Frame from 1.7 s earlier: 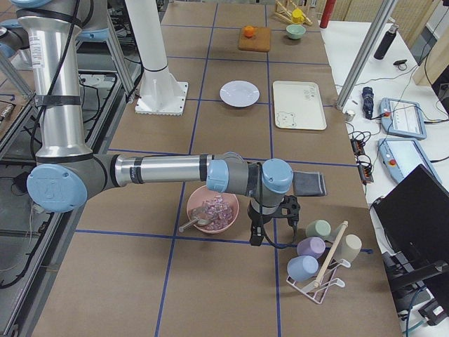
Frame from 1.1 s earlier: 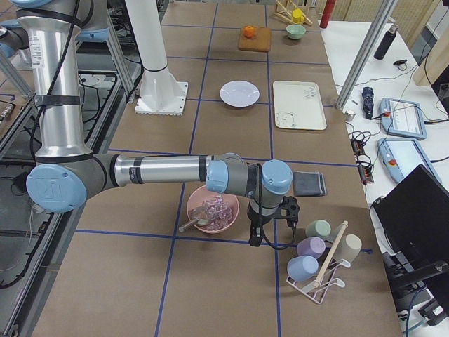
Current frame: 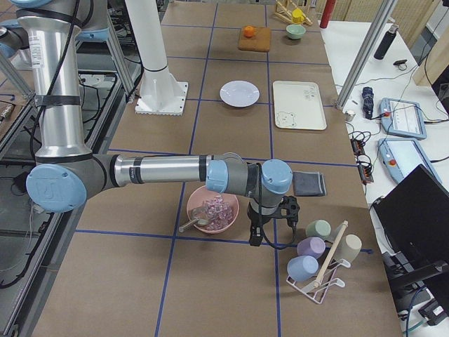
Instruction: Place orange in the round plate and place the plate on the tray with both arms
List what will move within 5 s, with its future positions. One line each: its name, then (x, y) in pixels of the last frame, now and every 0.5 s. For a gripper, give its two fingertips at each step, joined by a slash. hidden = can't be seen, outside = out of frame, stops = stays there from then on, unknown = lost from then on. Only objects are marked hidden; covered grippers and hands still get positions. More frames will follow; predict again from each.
orange: (249, 32) (249, 32) (249, 32) (249, 32) (249, 32) (249, 32) (249, 32) (254, 31) (252, 49) (249, 68) (245, 82)
robot's left gripper: outside/(256, 3) outside/(257, 3) (262, 1)/(260, 7) (258, 16)/(258, 22) (255, 23)/(254, 29) (251, 27)/(249, 33) (248, 31)/(247, 37) (253, 31)/(252, 36) (259, 42)/(261, 47) (248, 69)/(251, 75) (243, 84)/(246, 91)
robot's right gripper: (253, 216)/(252, 241) (254, 215)/(254, 240) (260, 211)/(262, 235) (260, 208)/(262, 232) (263, 200)/(264, 224) (263, 199)/(263, 223) (263, 199)/(263, 223) (264, 185)/(264, 209) (272, 160)/(273, 182) (279, 133)/(277, 152) (277, 116)/(273, 134)

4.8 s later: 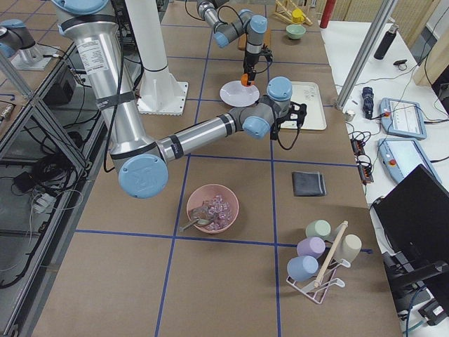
orange: (246, 80) (244, 86) (241, 92) hidden hidden hidden (241, 92) stops
robot's left gripper: (245, 80)/(248, 87) (240, 88)/(242, 96) (240, 92)/(242, 99) (241, 83)/(244, 92) (260, 50)/(262, 58) (273, 32)/(274, 39) stops
robot's right gripper: (279, 119)/(275, 137) (276, 113)/(272, 131) (276, 110)/(272, 128) (274, 108)/(271, 126) (263, 105)/(260, 122) (252, 97)/(248, 114) (246, 96)/(242, 113) (241, 95)/(237, 111) (238, 97)/(235, 113) (238, 94)/(234, 110) (237, 94)/(233, 109)

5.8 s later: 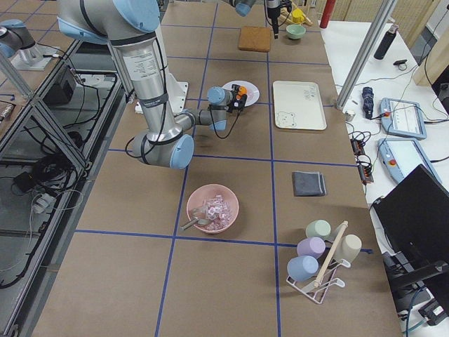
orange: (241, 92) (246, 86) (256, 83) (275, 88) (295, 93) (300, 96) (300, 99) stops
round white plate: (239, 93) (244, 87) (253, 84) (272, 89) (292, 94) (296, 98) (296, 101) stops
robot's left gripper: (274, 32)/(275, 40) (274, 32)/(275, 40) (274, 32)/(275, 39) (274, 32)/(275, 40) (273, 33)/(275, 41) (274, 34)/(275, 41) (274, 33)/(275, 41) (274, 32)/(275, 39) (273, 22)/(272, 29) (264, 4)/(262, 11) outside/(254, 4)
robot's right gripper: (239, 92)/(235, 107) (239, 94)/(238, 98) (246, 86)/(246, 88) (269, 85)/(269, 87) (288, 96)/(287, 98) (290, 102)/(289, 104) (290, 96)/(283, 109) (289, 107)/(283, 122) (277, 168)/(277, 187) (261, 216)/(264, 240) (259, 221)/(260, 245)

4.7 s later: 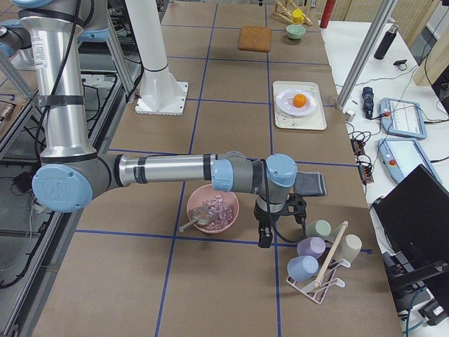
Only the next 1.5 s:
robot's left gripper: (261, 0)/(259, 7) outside/(251, 3) stops

